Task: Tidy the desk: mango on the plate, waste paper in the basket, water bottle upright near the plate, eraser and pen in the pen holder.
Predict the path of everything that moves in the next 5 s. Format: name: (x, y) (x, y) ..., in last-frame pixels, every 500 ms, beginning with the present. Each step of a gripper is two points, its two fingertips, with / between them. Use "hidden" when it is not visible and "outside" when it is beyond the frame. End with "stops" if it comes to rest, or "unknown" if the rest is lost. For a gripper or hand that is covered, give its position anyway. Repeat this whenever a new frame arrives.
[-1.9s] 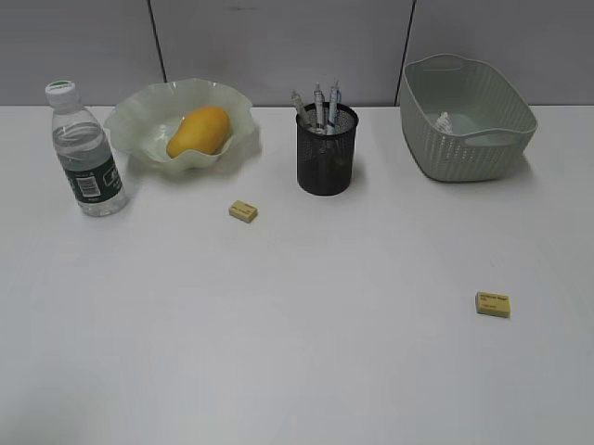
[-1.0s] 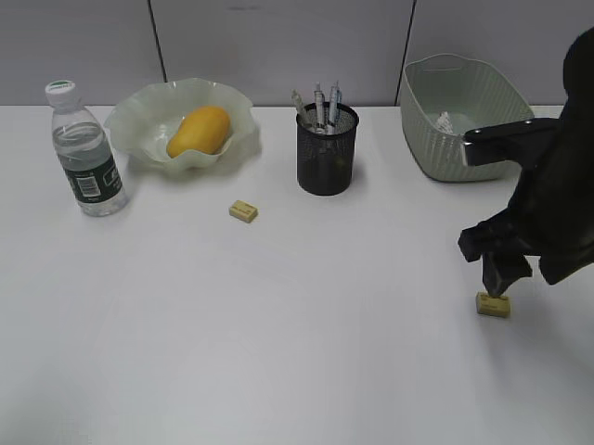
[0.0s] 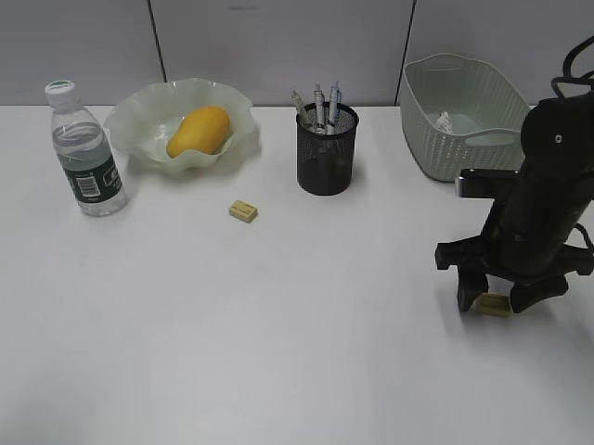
yellow eraser: (493, 304) (489, 307) (457, 227) (400, 75) (348, 47) (333, 113) hidden hidden hidden hidden hidden
robot's right gripper: (464, 302)/(512, 304) (470, 310)/(501, 312) (458, 272)/(486, 274) (376, 30)/(402, 36) (328, 53)/(352, 58) (315, 114)/(340, 118) (305, 85)/(344, 90) (334, 85)/(376, 83) (399, 85)/(446, 78) (527, 182)/(581, 165) outside

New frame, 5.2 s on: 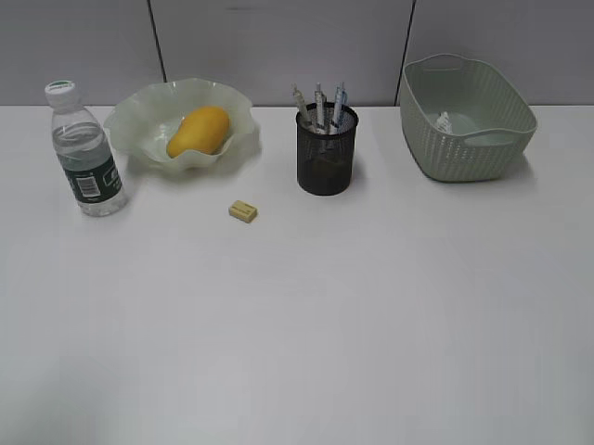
yellow eraser: (243, 211) (243, 211) (243, 211) (243, 211) (241, 211) (239, 211) (241, 176) (279, 97) (323, 85) hidden hidden
robot's left gripper: outside (83, 200)/(123, 219) (201, 168)/(244, 189) (211, 174)/(251, 189) (224, 203)/(262, 215) (233, 208)/(255, 215) (233, 178)/(253, 184) (276, 71)/(299, 70) (321, 90)/(343, 85) (312, 93)/(348, 86) (278, 67)/(318, 66)

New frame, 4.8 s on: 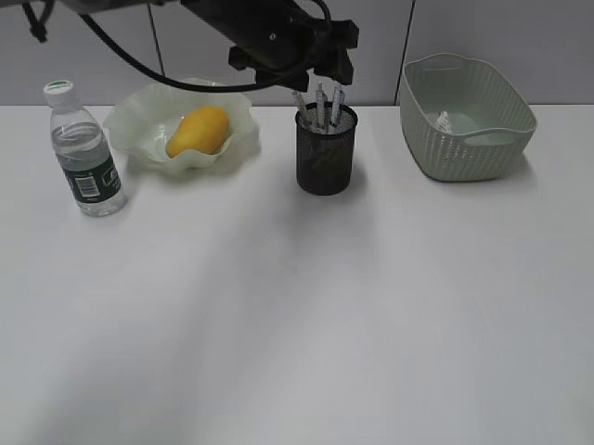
robot's left gripper: (309, 84)/(347, 77) (216, 81)/(252, 90) (143, 54)/(185, 64) outside/(12, 224) outside stops

